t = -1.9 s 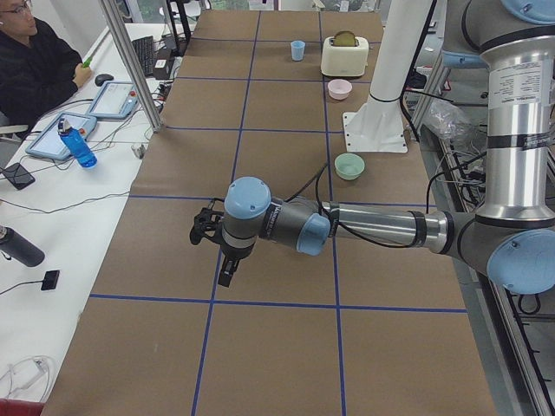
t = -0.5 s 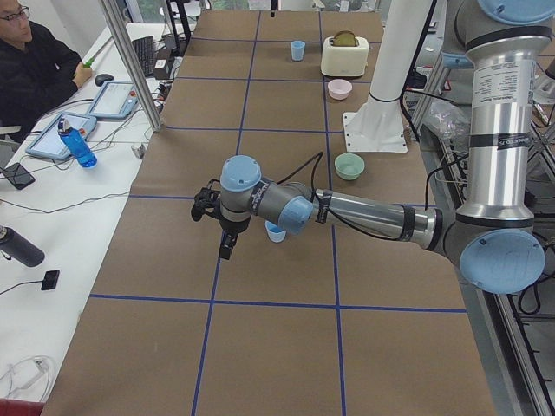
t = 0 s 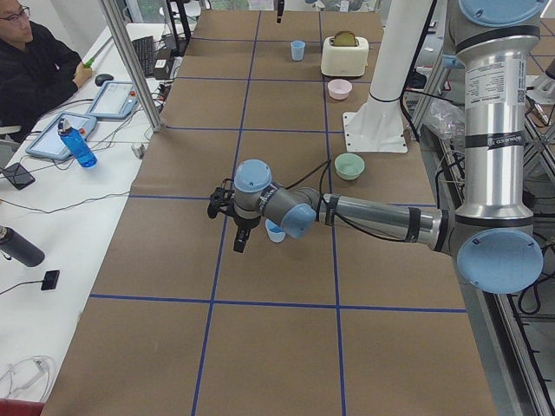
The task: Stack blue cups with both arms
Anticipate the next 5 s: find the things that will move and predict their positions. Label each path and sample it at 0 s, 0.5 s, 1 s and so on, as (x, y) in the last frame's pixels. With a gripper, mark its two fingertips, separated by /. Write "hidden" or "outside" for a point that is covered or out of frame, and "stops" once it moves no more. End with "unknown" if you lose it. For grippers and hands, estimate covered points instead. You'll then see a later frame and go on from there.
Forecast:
light blue cup: (276, 231) (276, 231) (276, 231) (276, 231) (276, 229) (275, 225) (272, 190) (269, 156) (266, 124) (267, 121) (269, 117)
robot's left gripper: (241, 249)/(249, 224) (256, 249)/(263, 225) (263, 246)/(271, 224) (268, 246)/(276, 225) (270, 243)/(276, 228) (272, 233)/(272, 232) (270, 202)/(270, 201) (262, 151)/(262, 150) (264, 131)/(264, 130) (265, 126)/(265, 125) (267, 123)/(267, 123)
robot's right gripper: (280, 25)/(280, 20) (283, 28)/(284, 23) (283, 28)/(284, 23) (283, 28)/(284, 23) (283, 28)/(284, 23) (283, 28)/(284, 23) (285, 33)/(286, 28) (289, 40)/(289, 34) (294, 42)/(294, 37) (299, 43)/(298, 38) (298, 46)/(297, 41)

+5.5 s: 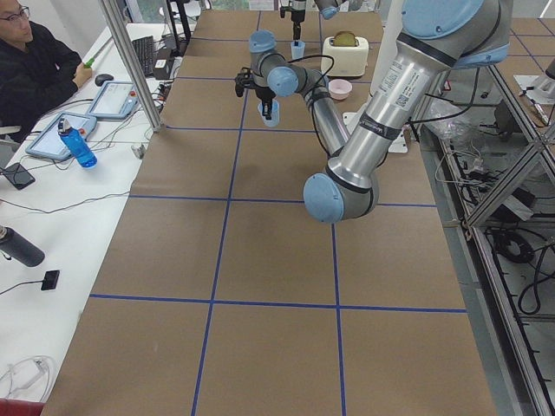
light blue cup: (270, 114) (269, 113) (269, 112) (269, 111) (270, 115) (272, 117) (275, 120) (278, 122) stops
light blue cup: (297, 50) (295, 48) (292, 46) (290, 44) (275, 39) (266, 36) (261, 33) (256, 31) (255, 30) (253, 29) (248, 28)
robot's left gripper: (269, 120)/(269, 119) (268, 119)/(268, 119) (267, 117)/(267, 117) (268, 117)/(268, 116) (269, 120)/(269, 120) (274, 123)/(274, 123) (277, 124)/(277, 124) (277, 127)/(277, 127) (278, 127)/(278, 126) (276, 128)/(278, 113) (261, 129)/(264, 112)
robot's right gripper: (297, 48)/(296, 42) (298, 49)/(297, 47) (297, 48)/(297, 48) (290, 43)/(290, 42) (275, 37)/(275, 37) (264, 33)/(265, 33) (260, 30)/(260, 30) (258, 28)/(258, 28) (257, 27)/(258, 27) (255, 25)/(255, 25) (249, 23)/(250, 23)

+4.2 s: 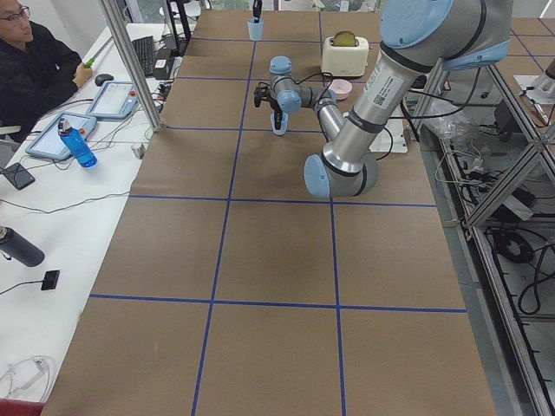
light blue cup: (255, 29) (251, 28) (250, 34) (255, 51) (259, 64) (262, 77) (267, 87) (273, 94) (280, 102) stops
robot's left gripper: (278, 129)/(278, 123) (271, 126)/(273, 109) (251, 133)/(256, 116) (232, 153)/(241, 134) (224, 179)/(235, 159) (220, 196)/(234, 177) (209, 214)/(223, 192) (200, 231)/(215, 207) (199, 235)/(214, 210) stops
robot's right gripper: (257, 27)/(257, 27) (250, 21)/(251, 21) (251, 30)/(251, 29) (257, 48)/(258, 48) (263, 62)/(263, 62) (262, 74)/(263, 73) (268, 83)/(269, 83) (276, 92)/(276, 91) (281, 97)/(281, 97) stops

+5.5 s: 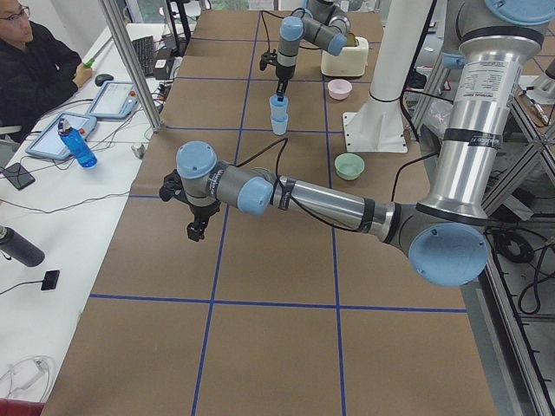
light blue cup: (278, 107) (278, 108) (278, 109) (277, 111) (279, 117) stops
robot's left gripper: (201, 237)/(216, 212) (201, 237)/(216, 213) (201, 237)/(216, 213) (201, 237)/(216, 212) (201, 237)/(216, 212) (201, 237)/(216, 212) (201, 237)/(216, 212) (199, 237)/(214, 212) (186, 258)/(203, 231) (180, 279)/(198, 250) (180, 281)/(198, 251)
robot's right gripper: (278, 101)/(279, 101) (276, 105)/(277, 104) (276, 105)/(277, 105) (277, 105)/(277, 105) (276, 106)/(277, 103) (268, 99)/(272, 89) (245, 64)/(249, 55) (240, 30)/(242, 21) (241, 6)/outside (245, 1)/outside (247, 1)/outside

